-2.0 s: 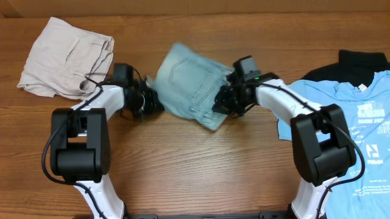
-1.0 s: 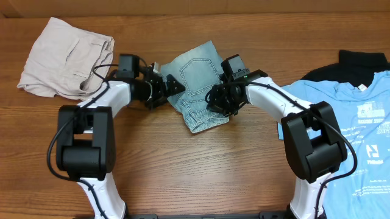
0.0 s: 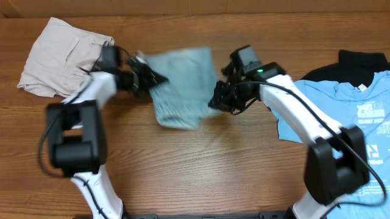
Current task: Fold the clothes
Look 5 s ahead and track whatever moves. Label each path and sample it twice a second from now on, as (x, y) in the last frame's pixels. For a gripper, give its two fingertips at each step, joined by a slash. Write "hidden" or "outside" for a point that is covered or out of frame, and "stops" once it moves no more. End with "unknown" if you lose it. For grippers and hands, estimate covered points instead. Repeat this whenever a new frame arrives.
folded light blue denim shorts: (183, 87) (140, 49) (119, 33) (100, 23) (91, 34) (81, 44) (76, 52) (76, 57) stops
robot's left gripper: (169, 84)/(169, 83) (69, 16)/(69, 15) (55, 6)/(55, 5) (86, 12)/(86, 11) (58, 44)/(60, 38) (32, 69)/(44, 48) (63, 41)/(63, 41) (58, 71)/(66, 62) (24, 35)/(66, 34) (44, 39)/(94, 43) (44, 39)/(94, 43)
robot's right gripper: (209, 108)/(211, 109) (208, 99)/(210, 100) (210, 102)/(211, 102) (210, 102)/(211, 103) (210, 102)/(211, 103) (210, 103)/(213, 103) (211, 103)/(214, 104) (218, 113)/(221, 114) (250, 89)/(265, 88) (279, 104)/(316, 98) (286, 94)/(327, 89)

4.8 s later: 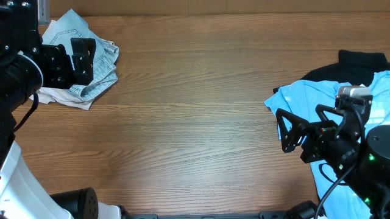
robot's left gripper: (44, 39)/(94, 43) (44, 39)/(94, 43) (44, 39)/(94, 43) (44, 39)/(94, 43) (44, 39)/(94, 43) (39, 35)/(90, 39) (9, 45)/(71, 47) (63, 110)/(108, 109) (93, 123)/(130, 124) (101, 129)/(135, 130) (101, 129)/(134, 129)
robot's right gripper: (278, 112)/(316, 107) (296, 89)/(336, 85) (274, 126)/(306, 119) (271, 128)/(302, 121) stops

